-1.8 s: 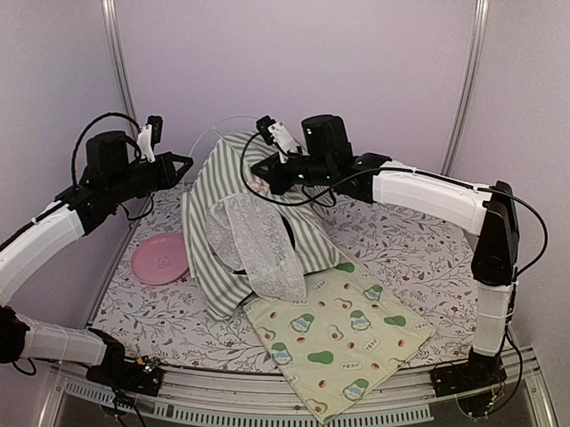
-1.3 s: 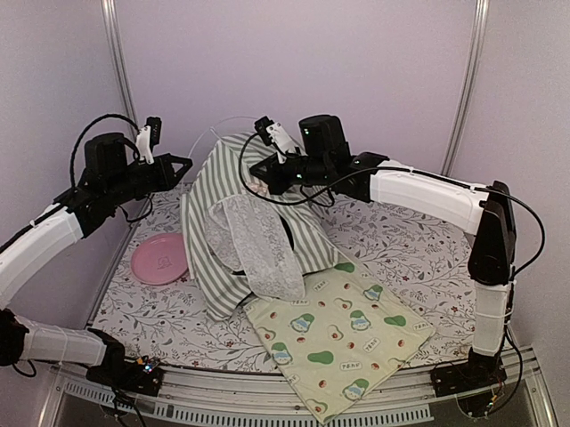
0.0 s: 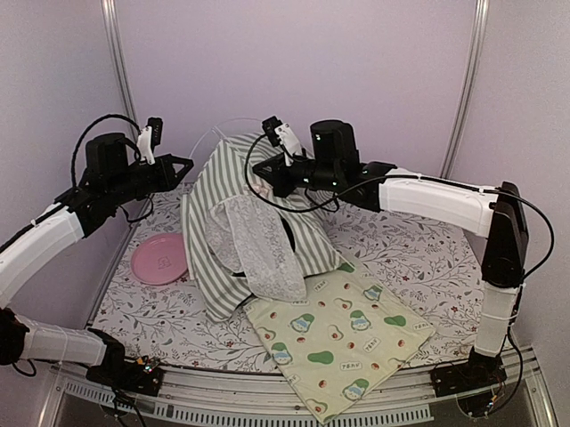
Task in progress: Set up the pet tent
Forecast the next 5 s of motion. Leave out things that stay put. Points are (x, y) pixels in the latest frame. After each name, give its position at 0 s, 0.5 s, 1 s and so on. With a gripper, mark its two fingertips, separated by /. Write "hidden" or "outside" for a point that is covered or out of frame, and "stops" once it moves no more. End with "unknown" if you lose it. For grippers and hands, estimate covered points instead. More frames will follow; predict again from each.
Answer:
robot's left gripper: (190, 163)/(190, 163) (191, 164)/(191, 163) (191, 161)/(191, 160) (188, 159)/(189, 159) (188, 159)/(188, 159) (187, 159)/(187, 159) (187, 159)/(187, 159) (187, 159)/(187, 159) (186, 159)/(187, 159) (187, 157)/(188, 157) (206, 170)/(206, 170)

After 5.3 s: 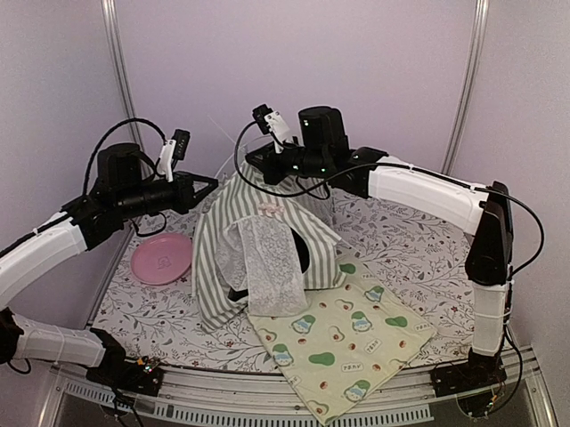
striped fabric pet tent: (262, 244) (263, 244) (263, 245) (254, 241) (256, 239) (278, 226) (315, 197) (350, 212) (362, 234) (364, 243) (367, 237)
avocado print mat: (338, 333) (339, 333) (340, 333) (340, 334) (342, 334) (374, 333) (421, 307) stops
thin white tent pole: (281, 189) (276, 183) (276, 183) (255, 177) (230, 160) (233, 147) (283, 136) (352, 160) (360, 182) (342, 184) (332, 180)
robot's left gripper: (217, 184)/(217, 184) (193, 153)/(206, 154) (206, 138)/(217, 132) (189, 133)/(189, 132) (145, 125)/(145, 125) (127, 123)/(127, 123) (163, 148)/(163, 148) (210, 184)/(210, 184) (221, 184)/(221, 184) (221, 177)/(221, 177) (222, 175)/(222, 175)
robot's right gripper: (248, 158)/(249, 158) (241, 152)/(241, 151) (237, 153)/(238, 153) (237, 162)/(253, 151) (260, 189)/(285, 187) (286, 189)/(311, 200) (314, 119)/(332, 131) (341, 148)/(360, 162) (356, 164)/(373, 183) (291, 190)/(309, 206) (253, 179)/(269, 191)

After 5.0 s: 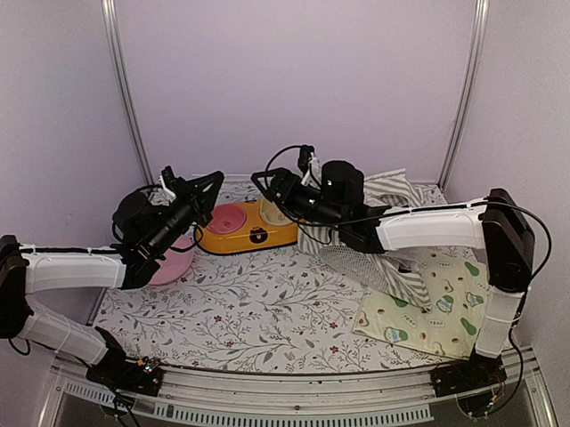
striped fabric pet tent: (368, 236) (369, 234) (368, 236) (367, 238) (367, 240) (369, 239) (370, 238) (380, 240) (384, 238) (380, 227) (361, 186)
avocado print mat: (422, 303) (422, 303) (422, 303) (423, 304) (424, 304) (424, 304) (424, 304) (433, 304) stops
thin white tent pole: (331, 180) (330, 179) (336, 167) (335, 168) (331, 177) (337, 183) (347, 184) (356, 188) (356, 183) (348, 168) (325, 125)
robot's left gripper: (222, 175)/(222, 175) (222, 175)/(222, 174) (202, 186)/(202, 174) (180, 160)/(186, 155) (216, 180)/(217, 177) (233, 212)/(232, 210) (243, 233)/(243, 233) (249, 240)/(249, 240) (255, 234)/(255, 234) (252, 225)/(252, 224) (203, 191)/(207, 193)
robot's right gripper: (252, 178)/(268, 190) (245, 162)/(254, 169) (263, 153)/(270, 162) (273, 142)/(277, 153) (264, 173)/(272, 181) (259, 196)/(269, 200) (260, 202)/(270, 205) (275, 212)/(292, 220) (264, 215)/(271, 223) (258, 200)/(259, 201) (251, 179)/(251, 179)

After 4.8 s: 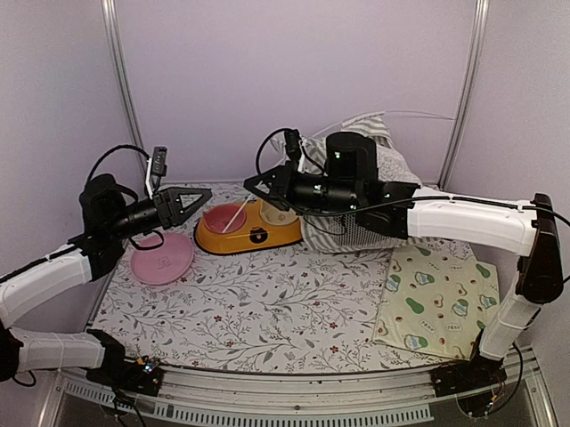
striped fabric pet tent: (362, 190) (360, 177) (359, 168) (356, 165) (353, 163) (360, 161) (349, 161) (335, 164) (321, 190) (313, 204) (309, 214)
thin white tent pole: (325, 131) (323, 111) (322, 99) (321, 99) (321, 99) (321, 94) (316, 93) (311, 94) (300, 116) (300, 131) (305, 135)
robot's left gripper: (209, 193)/(211, 194) (246, 203)/(253, 210) (280, 190)/(288, 199) (296, 200)/(302, 211) (284, 200)/(292, 209) (290, 191)/(298, 202) (295, 193)/(302, 201) (270, 206)/(270, 206) (254, 234)/(254, 234) (244, 244)/(244, 244) (242, 250)/(242, 250)
robot's right gripper: (247, 184)/(248, 184) (253, 165)/(253, 166) (253, 163)/(253, 163) (252, 163)/(253, 164) (250, 167)/(250, 168) (247, 163)/(248, 163) (244, 167)/(244, 167) (237, 168)/(238, 168) (239, 174)/(240, 174) (247, 182)/(248, 182) (260, 175)/(261, 175)

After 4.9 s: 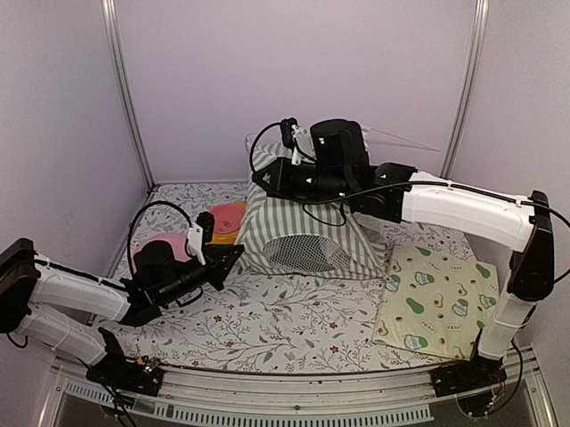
striped fabric pet tent: (310, 213) (307, 214) (304, 215) (304, 215) (305, 215) (304, 215) (305, 212) (313, 203) (321, 194) (326, 189) (324, 185)
thin white tent pole: (305, 135) (305, 136) (305, 136) (305, 136) (305, 136) (305, 136) (307, 134) (314, 129) (322, 124) (326, 121) (324, 116)
robot's left gripper: (242, 248)/(242, 248) (241, 249)/(241, 249) (239, 249)/(239, 249) (239, 249)/(239, 249) (240, 250)/(240, 250) (239, 249)/(239, 249) (238, 249)/(238, 249) (239, 247)/(239, 247) (244, 238)/(244, 238) (242, 233)/(249, 238) (244, 218)/(253, 224)

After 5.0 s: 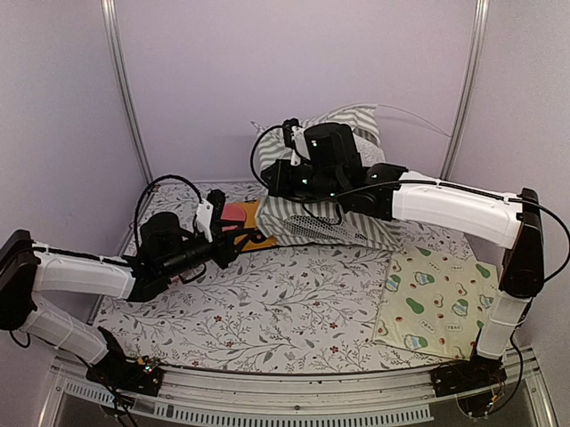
striped fabric pet tent: (324, 185) (322, 184) (320, 187) (316, 193) (313, 198) (310, 202) (312, 196) (316, 195) (320, 194) (323, 194) (323, 199)
thin white tent pole: (324, 116) (322, 115) (319, 115) (315, 119) (311, 124) (307, 128) (307, 125) (311, 125) (315, 125) (318, 127) (319, 130)
robot's left gripper: (244, 224)/(253, 231) (255, 222)/(264, 229) (258, 222)/(258, 222) (250, 235)/(250, 235) (244, 232)/(244, 232) (243, 234)/(243, 234) (243, 231)/(247, 235) (242, 221)/(248, 226) (258, 217)/(258, 217) (259, 221)/(259, 222) (252, 213)/(261, 220)
robot's right gripper: (264, 174)/(265, 174) (261, 172)/(262, 172) (262, 172)/(263, 172) (259, 169)/(259, 170) (257, 172)/(258, 173) (251, 181)/(252, 181) (247, 185)/(247, 185) (253, 191)/(253, 191) (254, 191)/(255, 191) (256, 197)/(256, 197) (256, 204)/(257, 204)

